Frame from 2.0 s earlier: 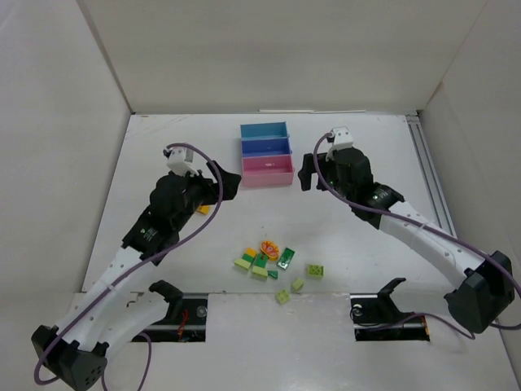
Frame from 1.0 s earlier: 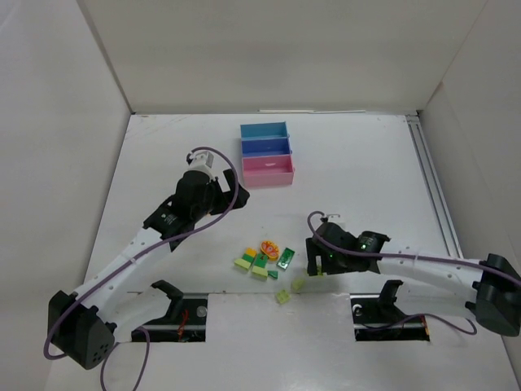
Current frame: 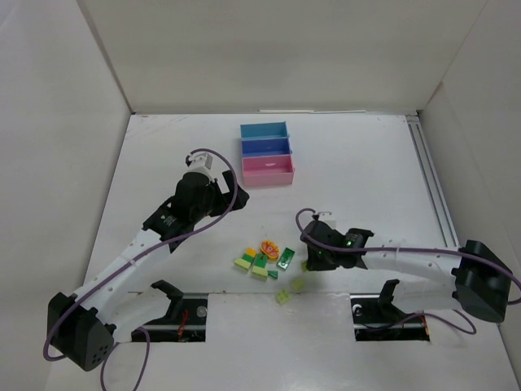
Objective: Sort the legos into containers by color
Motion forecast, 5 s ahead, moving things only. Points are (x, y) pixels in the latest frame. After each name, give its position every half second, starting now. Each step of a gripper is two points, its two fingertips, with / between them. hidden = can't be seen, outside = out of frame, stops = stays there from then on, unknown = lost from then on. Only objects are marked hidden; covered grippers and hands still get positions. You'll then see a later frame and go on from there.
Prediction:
wide lime green brick: (309, 266) (286, 203) hidden hidden (273, 127) (277, 136) hidden hidden hidden hidden hidden
robot's left gripper: (222, 201)/(247, 195) (222, 201)/(247, 195) (220, 199)/(247, 191) (223, 196)/(250, 190) (221, 195)/(249, 188) (223, 195)/(250, 189) (223, 203)/(249, 196) (217, 223)/(243, 212) stops
robot's right gripper: (309, 266)/(316, 265) (289, 211)/(296, 210) (277, 116)/(284, 116) (278, 116)/(284, 116) (275, 126)/(281, 125) (267, 117)/(286, 115) (291, 182)/(312, 178) (284, 272)/(298, 260) (293, 287)/(305, 276) (293, 290)/(302, 280) (289, 272)/(297, 265)

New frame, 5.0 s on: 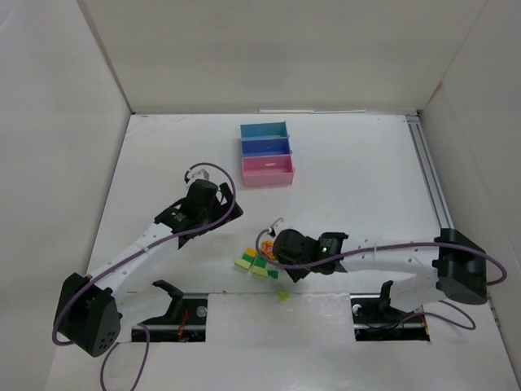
robot's left gripper: (216, 222)/(241, 210) (211, 200)/(237, 189) (195, 180)/(219, 166) (201, 182)/(225, 169) (209, 185)/(234, 175) (279, 245)/(303, 263) (274, 280)/(292, 300) (280, 292)/(289, 303) (287, 275)/(293, 281) (265, 141)/(273, 140) (258, 125)/(265, 125)
robot's right gripper: (289, 272)/(297, 265) (264, 128)/(274, 125) (264, 118)/(272, 116) (260, 120)/(268, 118) (259, 125)/(275, 121) (328, 127)/(350, 130) (331, 169)/(354, 172) (333, 177)/(356, 179) (341, 176)/(364, 181) (342, 181)/(366, 186) (334, 180)/(356, 183)

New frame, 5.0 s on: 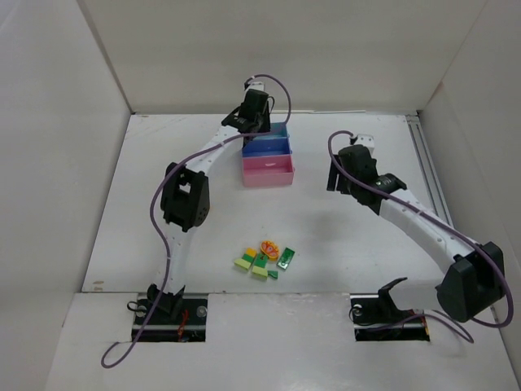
robot's left gripper: (258, 127)/(265, 126) (259, 122)/(266, 122) (254, 126)/(272, 125) (227, 142)/(255, 135) (207, 192)/(234, 182) (212, 198)/(238, 189) (215, 199)/(241, 191) (213, 198)/(239, 190) (210, 197)/(236, 188) (209, 192)/(234, 178) (193, 190)/(215, 173)
robot's right gripper: (333, 181)/(356, 183) (328, 180)/(350, 181) (327, 177)/(350, 177) (293, 219)/(312, 214) (284, 252)/(303, 248) (277, 259)/(296, 258) (275, 259)/(283, 259) (284, 256)/(290, 256) (291, 234)/(297, 233) (276, 150)/(282, 149) (269, 149)/(274, 148)

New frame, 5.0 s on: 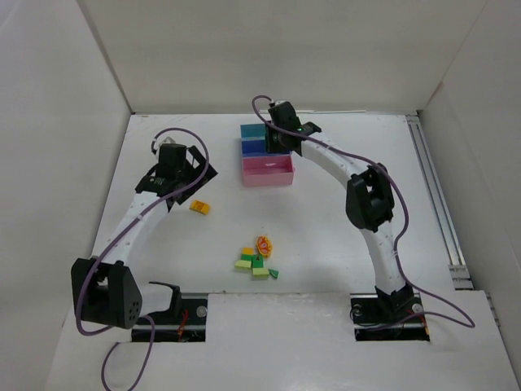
robot's left gripper: (193, 190)/(215, 173) (193, 198)/(215, 181) (190, 207)/(212, 190) (185, 209)/(208, 190) (185, 214)/(206, 195) (191, 229)/(212, 209) (191, 229)/(211, 210) (190, 228)/(210, 208) (192, 205)/(213, 187) (191, 196)/(212, 178) (191, 196)/(212, 178)
robot's right gripper: (269, 149)/(274, 148) (265, 146)/(274, 145) (271, 150)/(282, 149) (281, 208)/(293, 201) (278, 256)/(288, 245) (269, 283)/(276, 269) (266, 272)/(272, 264) (275, 267)/(278, 263) (279, 186)/(283, 184) (267, 139)/(271, 137) (264, 146)/(268, 144)

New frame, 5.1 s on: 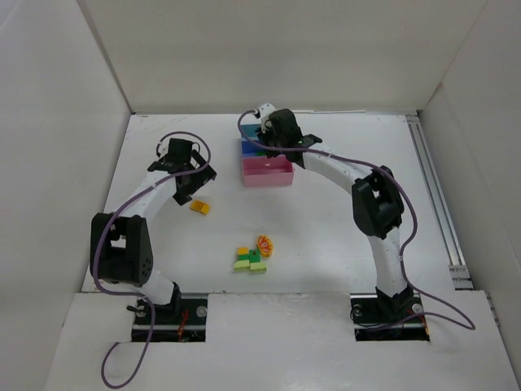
yellow-orange rectangular brick: (199, 207) (199, 207) (199, 207) (210, 201) (239, 177) (262, 156) (272, 166) (281, 169) stops
robot's left gripper: (191, 197)/(212, 178) (192, 207)/(212, 188) (193, 214)/(207, 197) (196, 210)/(201, 204) (245, 164)/(252, 161) (258, 152)/(265, 149) (259, 154)/(269, 151) (236, 167)/(262, 157) (202, 196)/(228, 182) (196, 200)/(223, 185) (193, 202)/(220, 187)
robot's right gripper: (263, 148)/(269, 145) (265, 146)/(275, 139) (281, 149)/(292, 142) (294, 155)/(305, 149) (317, 163)/(330, 160) (326, 168)/(340, 165) (329, 174)/(344, 171) (280, 215)/(292, 205) (264, 256)/(272, 242) (268, 260)/(278, 247) (259, 252)/(267, 242)

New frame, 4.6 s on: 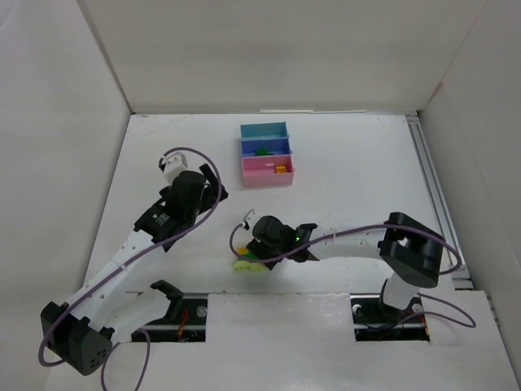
robot's left gripper: (196, 200)/(222, 186) (193, 202)/(219, 187) (192, 192)/(217, 177) (186, 184)/(210, 169) (189, 185)/(213, 169) (195, 202)/(220, 188) (195, 225)/(220, 209) (194, 225)/(218, 209) (196, 224)/(220, 210) (196, 224)/(221, 210) (200, 223)/(225, 210)
robot's right gripper: (263, 259)/(274, 245) (260, 251)/(268, 241) (265, 188)/(275, 179) (262, 171)/(267, 160) (264, 171)/(270, 158) (267, 167)/(277, 154) (247, 264)/(258, 246) (249, 276)/(264, 261) (244, 270)/(261, 258) (254, 270)/(269, 263) (256, 268)/(269, 260)

